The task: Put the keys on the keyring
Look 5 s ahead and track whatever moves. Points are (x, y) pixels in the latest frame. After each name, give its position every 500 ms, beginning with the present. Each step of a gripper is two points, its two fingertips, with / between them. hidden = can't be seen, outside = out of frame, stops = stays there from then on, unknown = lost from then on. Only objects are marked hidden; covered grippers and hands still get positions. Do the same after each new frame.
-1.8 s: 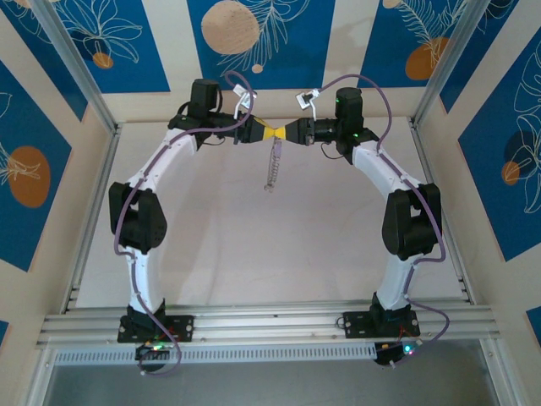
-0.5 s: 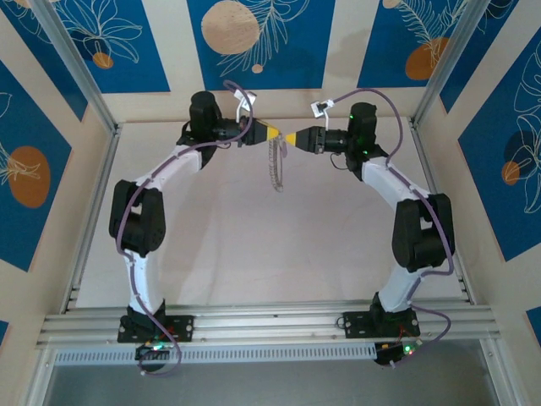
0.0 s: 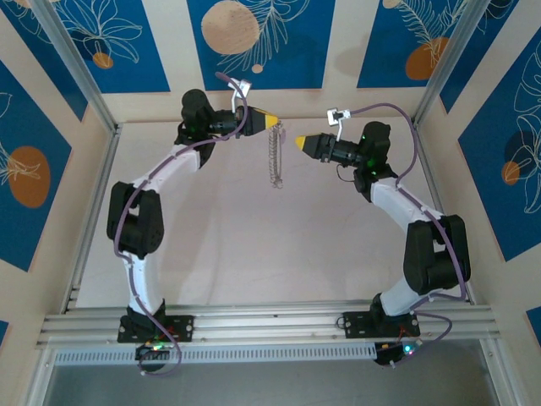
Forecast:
robot's right gripper: (295, 139)/(298, 138) (284, 135)/(287, 131) (276, 140)/(279, 135) (276, 140)/(277, 140) (272, 142)/(272, 142) (272, 147)/(274, 144) (288, 152)/(291, 147) (291, 128)/(295, 126) (285, 118)/(287, 117) (278, 120)/(279, 119) (278, 120)/(278, 120)

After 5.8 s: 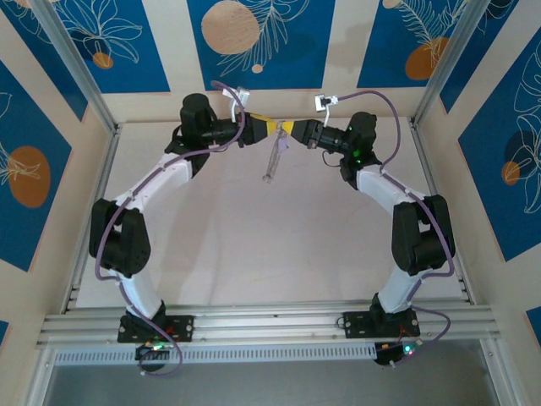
metal key organizer with rings: (275, 154) (280, 154) (279, 151) (274, 158) (274, 158) (273, 161) (272, 163) (278, 162) (284, 154) (278, 142) (275, 139)
key with purple tag: (283, 141) (284, 137) (284, 138) (280, 143) (278, 145) (277, 145) (277, 145) (281, 144) (284, 140) (279, 133) (276, 124)
robot's left gripper: (274, 123)/(276, 125) (264, 125)/(268, 130) (260, 125)/(263, 132) (264, 126)/(266, 132) (266, 128)/(268, 133) (269, 130)/(270, 134) (272, 133)/(272, 133) (279, 138)/(279, 138) (280, 127)/(280, 127) (275, 118)/(275, 118) (273, 110)/(273, 110)
robot's right gripper: (284, 124)/(284, 124) (282, 120)/(282, 120) (280, 122)/(280, 122) (275, 129)/(275, 129) (272, 130)/(272, 130) (271, 129)/(271, 129) (271, 128)/(271, 128) (276, 128)/(276, 127) (295, 127)/(296, 125) (294, 120)/(294, 118) (288, 120)/(288, 118)

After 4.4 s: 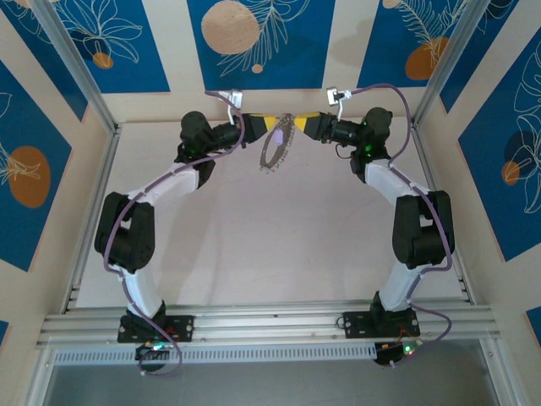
metal key organizer with rings: (278, 142) (275, 139) (272, 141) (272, 136) (265, 135) (266, 137) (268, 141) (270, 144) (275, 143) (283, 139) (286, 145)
key with purple tag: (279, 134) (277, 125) (274, 125) (270, 126) (267, 131) (269, 129) (273, 126) (276, 124) (275, 125) (283, 130) (287, 132)
robot's left gripper: (275, 119)/(275, 119) (273, 111)/(273, 111) (273, 110)/(273, 110) (272, 109)/(272, 109) (272, 108)/(272, 108) (272, 108)/(272, 108) (272, 107)/(272, 107) (273, 108)/(273, 108) (273, 108)/(273, 108) (276, 117)/(277, 120) (276, 118)/(279, 124)
robot's right gripper: (295, 120)/(295, 118) (289, 120)/(290, 117) (279, 124)/(279, 121) (273, 126)/(273, 125) (268, 126)/(268, 126) (285, 129)/(286, 127) (287, 107)/(288, 104) (277, 108)/(277, 106) (276, 107)/(276, 107) (286, 113)/(286, 113) (291, 115)/(291, 115)

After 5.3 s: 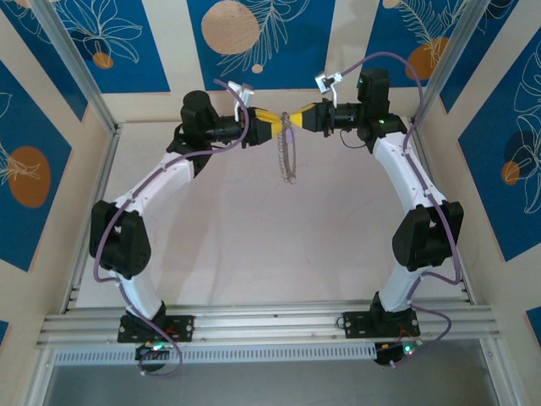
robot's right gripper: (290, 118)/(290, 118) (286, 121)/(286, 121) (285, 122)/(285, 122) (284, 120)/(284, 119) (284, 119)/(284, 118) (285, 120)/(285, 117) (307, 123)/(308, 119) (297, 144)/(299, 140) (290, 143)/(292, 138) (286, 142)/(288, 137) (286, 140)/(286, 140)

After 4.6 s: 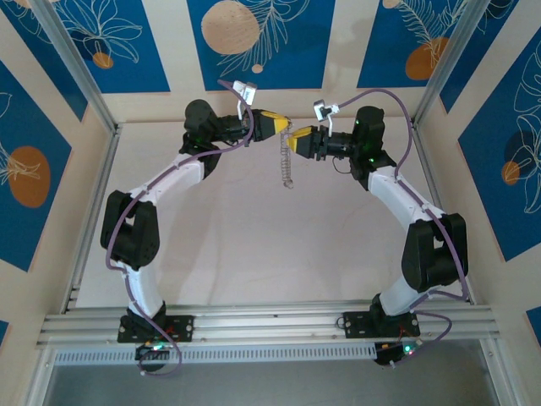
key with purple tag: (288, 139) (291, 138) (294, 138) (298, 137) (299, 135) (300, 132) (301, 131) (302, 130) (301, 133) (296, 136) (292, 139)
robot's left gripper: (288, 123)/(288, 123) (288, 123)/(288, 123) (288, 123)/(288, 123) (288, 124)/(288, 124) (288, 123)/(288, 123) (288, 123)/(288, 123) (289, 124)/(289, 124) (288, 127)/(288, 131) (270, 131)/(271, 135) (254, 141)/(257, 146) (253, 147)/(257, 150)
robot's right gripper: (286, 141)/(287, 137) (286, 140)/(286, 140) (295, 137)/(296, 137) (298, 135)/(298, 134) (294, 134)/(294, 134) (295, 133)/(295, 133) (301, 128)/(301, 128) (303, 127)/(303, 127) (302, 130)/(302, 130) (295, 132)/(295, 132) (295, 134)/(296, 134)

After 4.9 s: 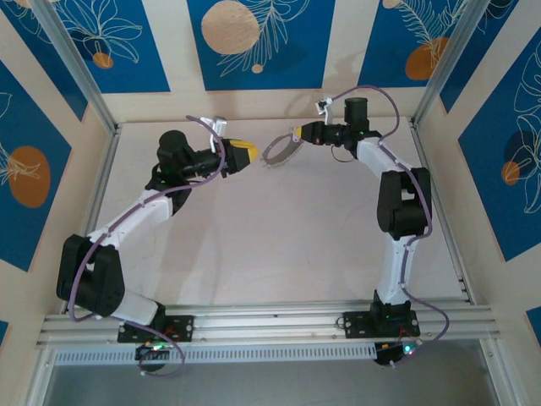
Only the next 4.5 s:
metal key organizer with rings: (283, 148) (277, 159) (271, 169) (267, 177) stops
key with purple tag: (295, 134) (282, 158) (270, 181) (258, 197) (252, 201) stops
robot's left gripper: (253, 146)/(257, 150) (253, 151)/(256, 154) (253, 155)/(256, 158) (252, 157)/(255, 160) (244, 153)/(255, 162) (186, 154)/(215, 162) (155, 189)/(187, 191) (161, 197)/(191, 200) (166, 190)/(195, 193) (165, 191)/(194, 195)
robot's right gripper: (295, 132)/(296, 132) (294, 153)/(295, 153) (282, 173)/(282, 173) (260, 203)/(264, 205) (278, 172)/(289, 170) (327, 157)/(349, 164) (356, 173)/(384, 181) (355, 185)/(383, 190) (346, 190)/(373, 192) (343, 189)/(370, 189)

